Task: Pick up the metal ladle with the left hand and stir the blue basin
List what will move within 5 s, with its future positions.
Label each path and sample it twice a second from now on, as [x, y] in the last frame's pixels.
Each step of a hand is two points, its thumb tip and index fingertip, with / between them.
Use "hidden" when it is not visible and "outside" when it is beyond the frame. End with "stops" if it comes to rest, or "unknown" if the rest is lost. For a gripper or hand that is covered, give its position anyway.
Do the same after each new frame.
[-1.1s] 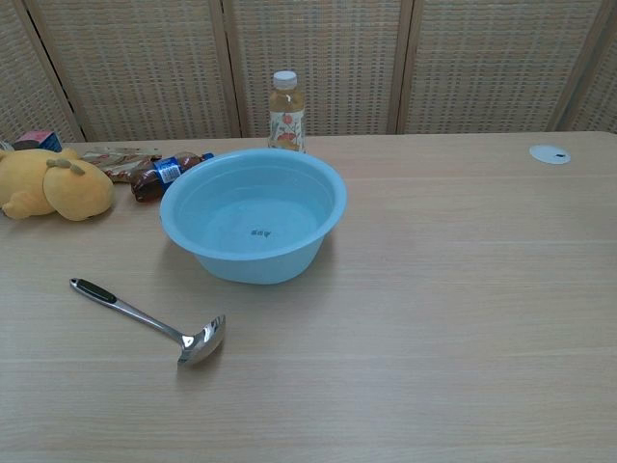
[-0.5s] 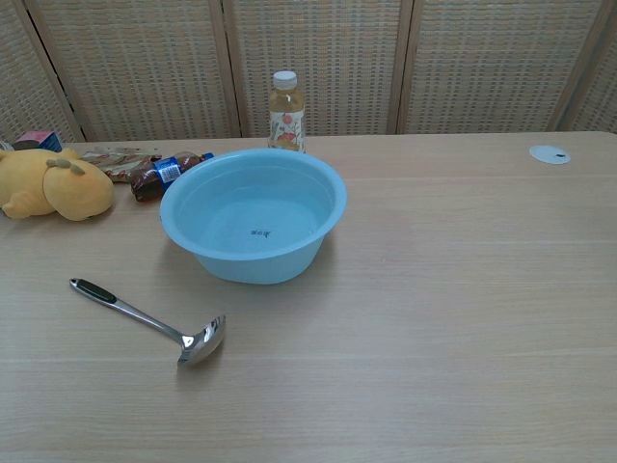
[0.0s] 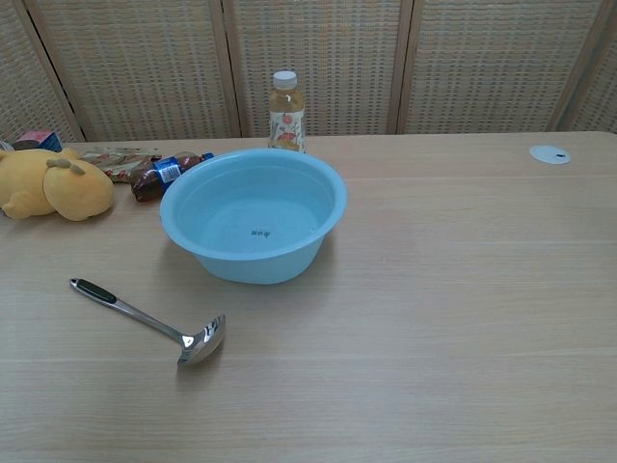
metal ladle with black grip: [151, 323] [151, 323] [151, 323] [151, 323] [151, 323] [152, 323] [151, 324] [145, 318] [149, 287] [178, 196] [181, 141]
left robot hand: outside [0, 270]/[66, 203] [43, 301]/[78, 265] [77, 296]/[101, 270] [90, 306]/[107, 285] [93, 308]/[109, 291] [93, 301]/[105, 291] [80, 281]/[91, 273] [77, 239]/[89, 229] [98, 151]/[110, 142] [114, 105]/[122, 100]

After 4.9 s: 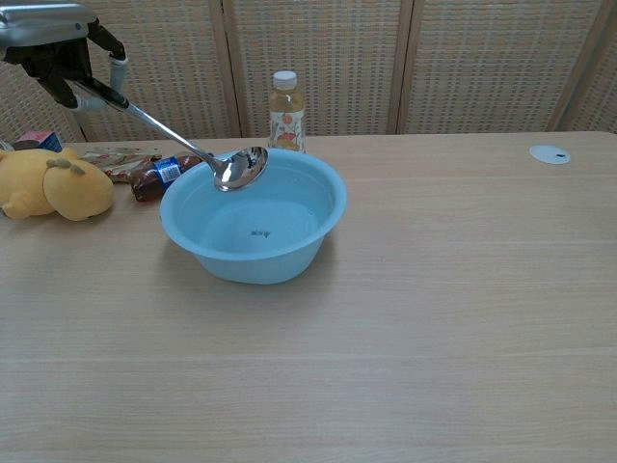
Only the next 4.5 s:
metal ladle with black grip: [174, 138] [207, 152] [234, 182] [245, 191] [248, 195] [242, 196] [248, 187] [245, 169] [235, 142] [228, 123]
left robot hand: [106, 102]/[115, 96] [144, 118]/[152, 112] [180, 137]/[189, 131] [189, 147]/[198, 140] [192, 152]/[201, 145] [191, 152]/[200, 146] [199, 140]/[207, 134] [191, 119]/[200, 113] [174, 93]/[182, 87] [162, 75]/[170, 69]

